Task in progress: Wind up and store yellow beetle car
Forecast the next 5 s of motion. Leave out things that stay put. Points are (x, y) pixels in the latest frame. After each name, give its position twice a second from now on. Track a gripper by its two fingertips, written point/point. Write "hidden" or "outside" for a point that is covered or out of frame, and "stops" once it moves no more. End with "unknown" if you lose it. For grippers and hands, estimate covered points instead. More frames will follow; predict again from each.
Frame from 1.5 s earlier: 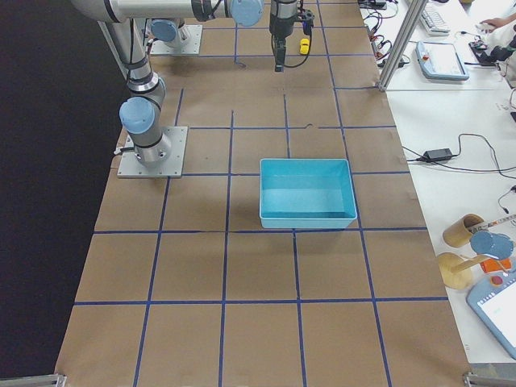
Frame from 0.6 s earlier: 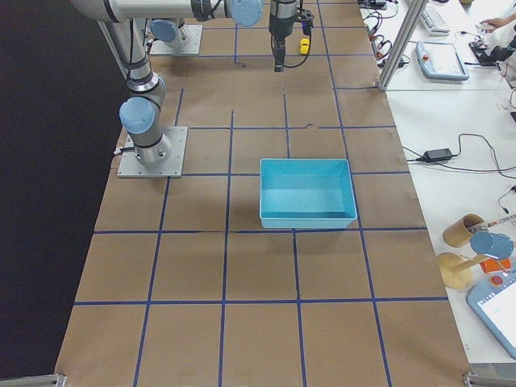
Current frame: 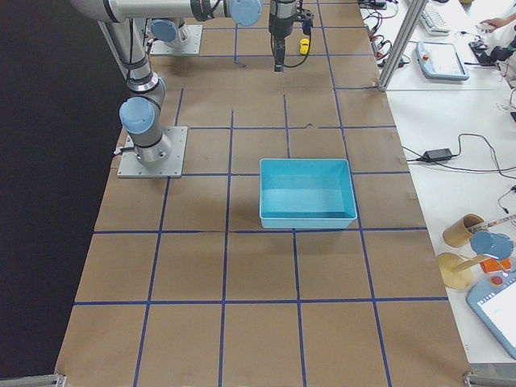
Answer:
robot's left gripper: outside/(279, 4) (290, 2)/(277, 8) (304, 16)/(288, 20) (317, 32)/(300, 34) (315, 44)/(298, 44) (313, 46)/(297, 46) (310, 48)/(300, 48) (309, 46)/(302, 46) (307, 48)/(300, 48) stops

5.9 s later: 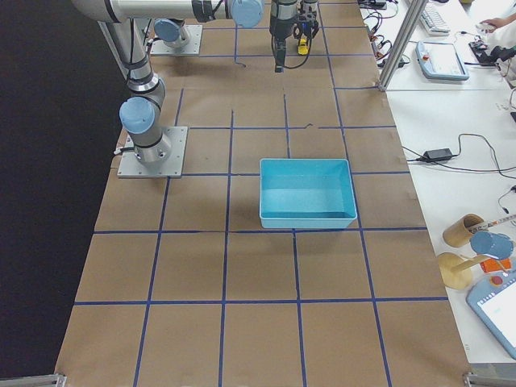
yellow beetle toy car: (303, 47) (303, 45) (303, 44) (303, 43) (303, 41) (302, 39) (302, 39) (302, 38) stops
robot's left gripper: (306, 49)/(300, 49) (306, 47)/(299, 47) (306, 46)/(299, 46) (306, 44)/(299, 44) (306, 43)/(299, 43) (305, 41)/(299, 41) (305, 41)/(299, 41) (305, 40)/(298, 40) (305, 39)/(298, 38) stops

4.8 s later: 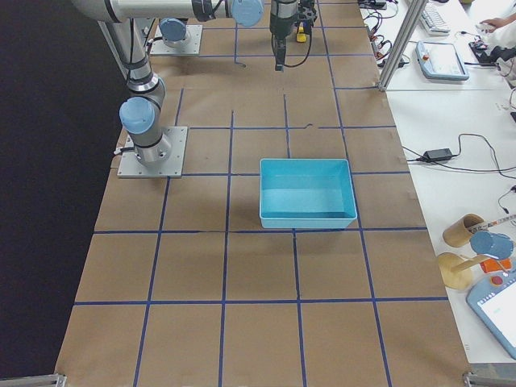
yellow beetle toy car: (301, 35) (300, 33) (300, 31) (300, 30) (300, 30) (300, 29) (299, 29) (299, 30) (299, 33) (300, 47) (305, 93)
robot's left gripper: (304, 37)/(298, 36) (304, 36)/(297, 35) (303, 33)/(297, 33) (303, 33)/(297, 33) (303, 33)/(297, 33) (303, 33)/(297, 32) (303, 32)/(297, 32) (302, 31)/(296, 31) (303, 31)/(296, 31) (308, 23)/(293, 23) (302, 14)/(288, 18)

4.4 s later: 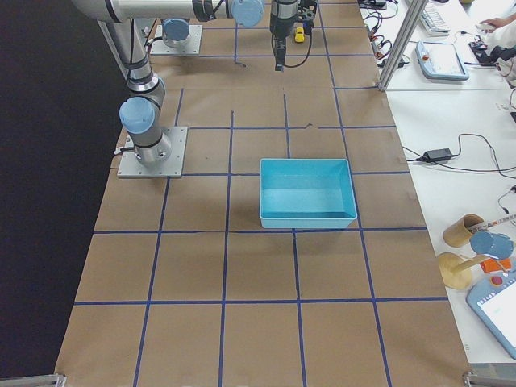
yellow beetle toy car: (299, 35) (304, 81) (309, 127) (311, 153) (312, 155) stops
robot's left gripper: (307, 26)/(293, 26) (304, 17)/(289, 19) (294, 5)/(287, 13) outside/(292, 6) stops
robot's right gripper: (277, 55)/(278, 71) (278, 54)/(278, 71) (278, 54)/(278, 71) (277, 55)/(278, 71) (277, 55)/(278, 72) (280, 60)/(288, 77) (293, 78)/(310, 91) (293, 97)/(314, 104) (295, 122)/(318, 125) (302, 141)/(324, 141) (302, 151)/(324, 151)

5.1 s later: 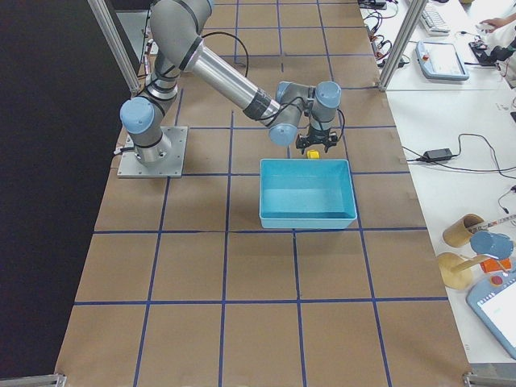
yellow beetle toy car: (313, 157) (314, 158) (314, 155) (314, 146) (313, 136) (311, 144) (309, 158) (306, 171) (305, 181) (304, 191) (302, 199)
robot's right gripper: (302, 153)/(324, 151) (301, 159)/(323, 157) (304, 161)/(322, 160) (309, 159)/(320, 159) (308, 136)/(319, 137) (308, 129)/(319, 134) (308, 151)/(315, 160) (306, 169)/(307, 179) (304, 181)/(304, 191) (301, 187)/(301, 197) (304, 185)/(305, 200)

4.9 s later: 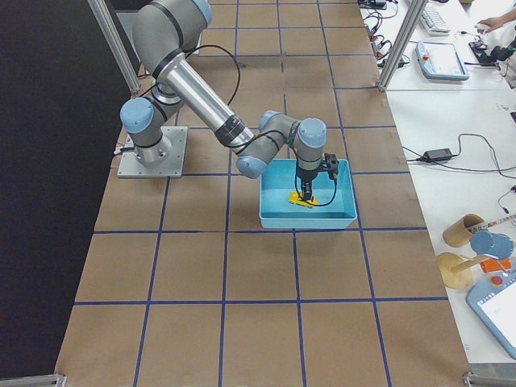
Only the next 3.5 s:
robot's right gripper: (304, 187)/(304, 200) (304, 165)/(304, 186) (301, 106)/(302, 126) (293, 64)/(292, 82) (291, 57)/(289, 74) (294, 63)/(292, 79) stops

